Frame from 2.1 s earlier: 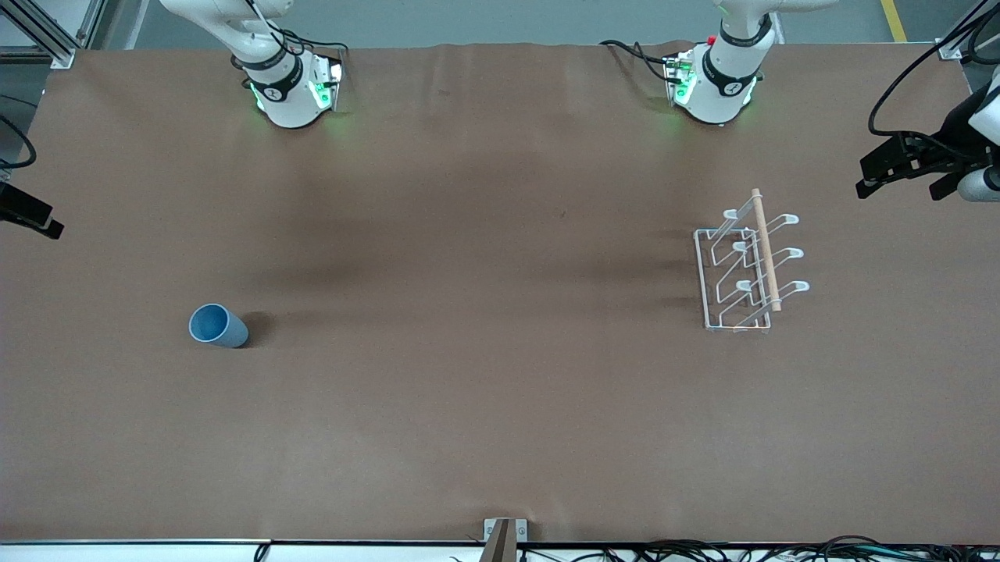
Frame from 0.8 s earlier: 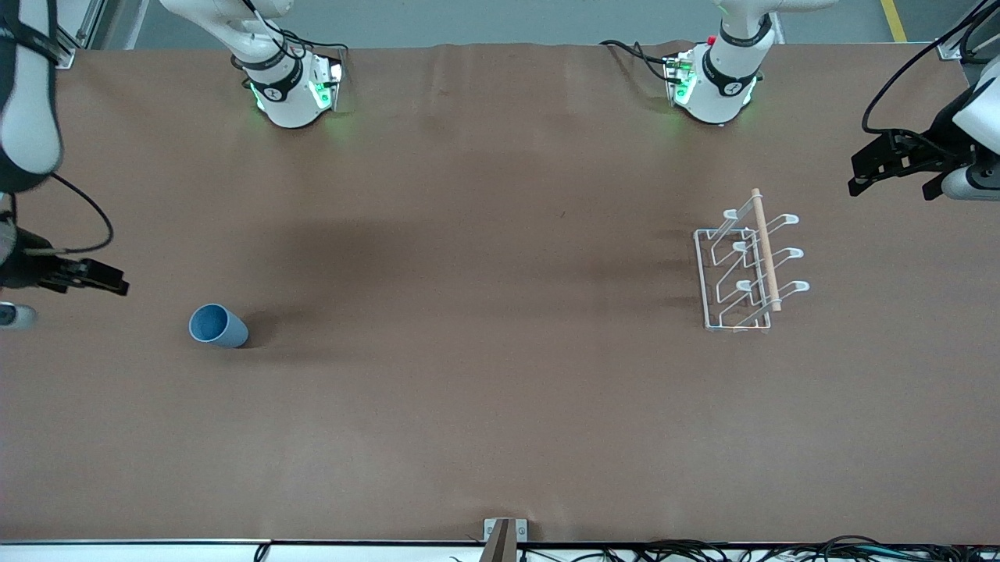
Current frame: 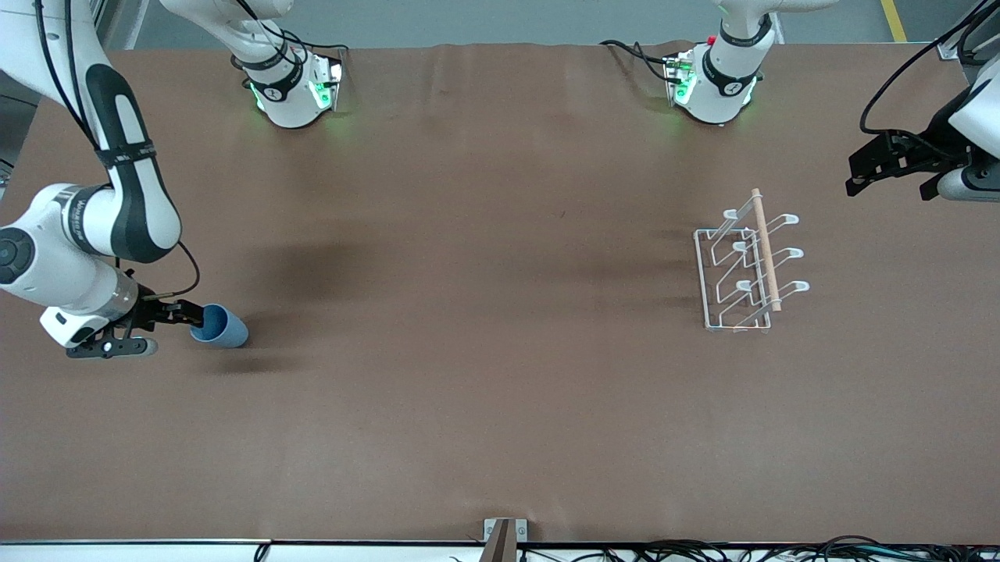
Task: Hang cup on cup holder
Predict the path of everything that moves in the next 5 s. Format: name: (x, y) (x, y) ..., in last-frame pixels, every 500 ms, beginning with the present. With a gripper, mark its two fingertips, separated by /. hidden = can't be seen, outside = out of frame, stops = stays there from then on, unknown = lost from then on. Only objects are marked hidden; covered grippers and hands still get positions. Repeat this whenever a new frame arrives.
blue cup: (219, 326) (219, 326) (220, 326) (218, 325) (272, 294) (393, 241) (491, 205) (500, 195) stops
robot's left gripper: (851, 191)/(920, 194) (846, 191)/(914, 195) (844, 190)/(912, 195) (842, 190)/(910, 195) (831, 189)/(899, 195) (798, 180)/(865, 196) (678, 136)/(726, 180) (561, 124)/(589, 174) (522, 157)/(543, 205) (503, 166)/(522, 214) (484, 178)/(501, 223)
robot's right gripper: (151, 326)/(197, 323) (168, 330)/(210, 327) (195, 331)/(209, 330) (199, 328)/(201, 328) (260, 295)/(261, 295) (387, 241)/(388, 240) (491, 200)/(492, 199) stops

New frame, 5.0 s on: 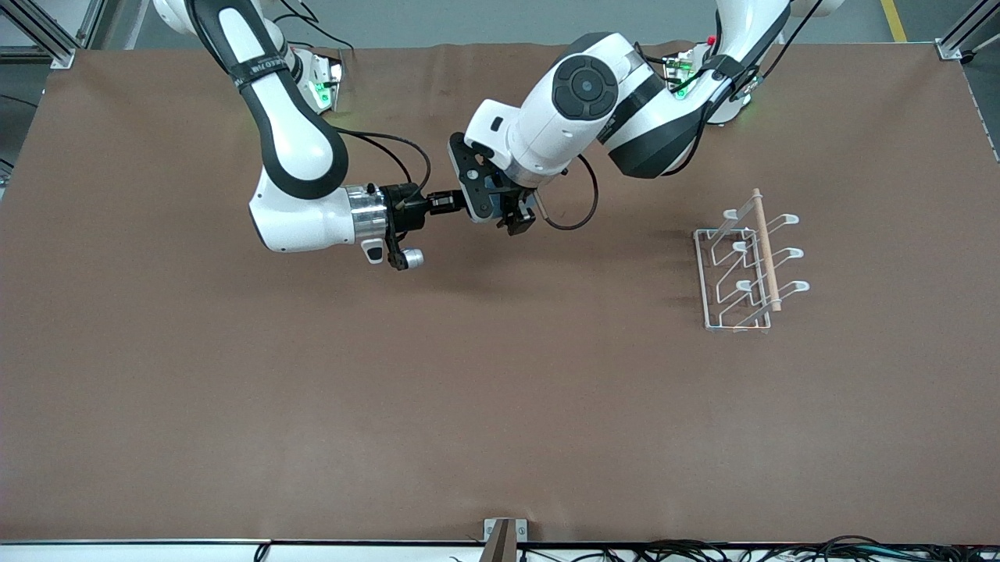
blue cup: (500, 195) (500, 195) (523, 198) (618, 201) (699, 225) (744, 250) (760, 263) (760, 270) (731, 300) stops
robot's left gripper: (483, 178)/(500, 223) (483, 180)/(497, 220) (505, 180)/(517, 220) (605, 184)/(615, 225) (722, 205)/(724, 247) (762, 237)/(760, 278) (772, 261)/(771, 300) (771, 259)/(770, 296) (768, 248)/(775, 291) (772, 260)/(791, 299) (771, 258)/(799, 295)
robot's right gripper: (493, 195)/(494, 195) (492, 195)/(494, 195) (466, 198)/(480, 193) (324, 242)/(348, 236) (170, 272)/(215, 269) (70, 259)/(132, 257) (40, 217)/(102, 225) (21, 216)/(83, 225) stops

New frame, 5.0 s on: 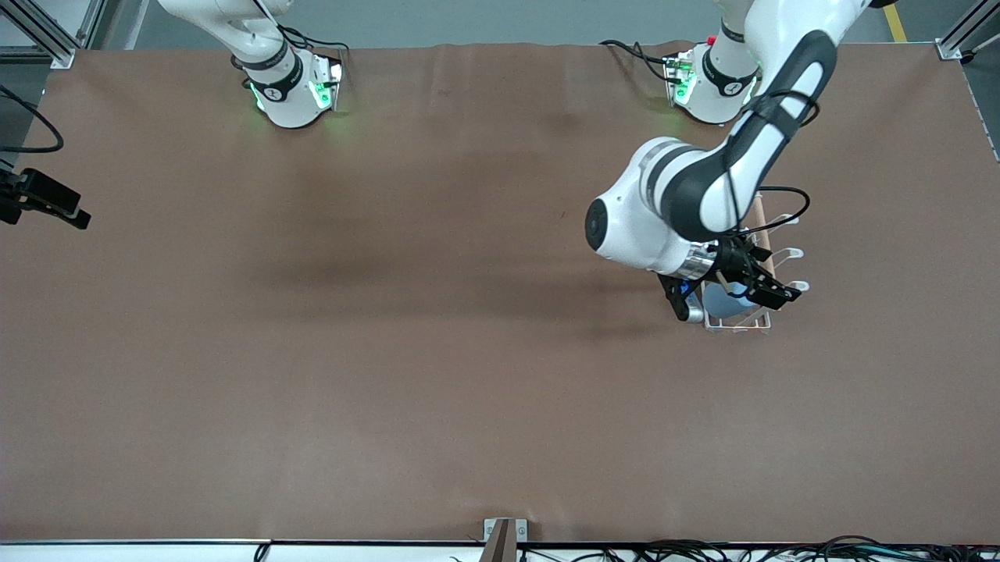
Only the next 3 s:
robot's left gripper: (771, 258)/(798, 294) (777, 254)/(824, 285) (811, 229)/(879, 237) (848, 199)/(913, 200) (861, 179)/(930, 181) (867, 187)/(938, 189) (855, 188)/(925, 193)

